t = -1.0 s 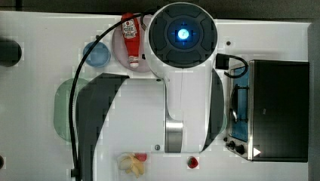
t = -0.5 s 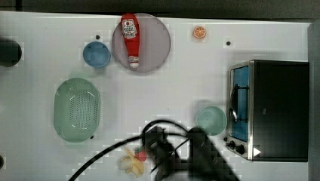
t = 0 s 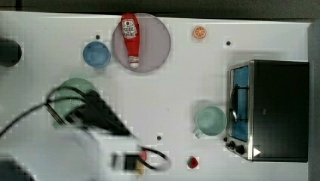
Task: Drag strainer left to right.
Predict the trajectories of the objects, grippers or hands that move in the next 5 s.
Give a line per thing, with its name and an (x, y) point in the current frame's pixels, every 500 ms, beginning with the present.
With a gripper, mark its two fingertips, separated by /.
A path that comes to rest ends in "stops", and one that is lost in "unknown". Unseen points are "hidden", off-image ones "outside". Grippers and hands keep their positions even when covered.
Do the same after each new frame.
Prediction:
green oval strainer: (77, 110) (77, 110) (77, 110) (77, 110) (77, 110) (77, 110) (78, 110) (94, 110) (107, 106) (125, 103) (137, 107)
gripper: (117, 146)/(93, 117) (69, 137)/(58, 113) (62, 125)/(57, 100) (70, 120)/(68, 99) (89, 121)/(89, 101) (89, 118)/(89, 98) (93, 114)/(93, 94) (111, 116)/(112, 96) (124, 109)/(126, 89) (143, 108)/(144, 88) (155, 111)/(154, 91)

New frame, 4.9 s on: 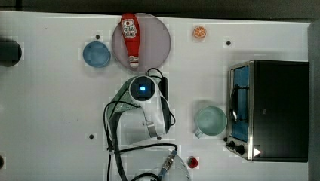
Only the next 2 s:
green oval strainer: (133, 106) (151, 108) (164, 110) (168, 112) (169, 112)
gripper: (151, 110)/(151, 90) (170, 113)/(170, 93) (182, 112)/(183, 93) (187, 115)/(187, 95) (182, 117)/(174, 96)

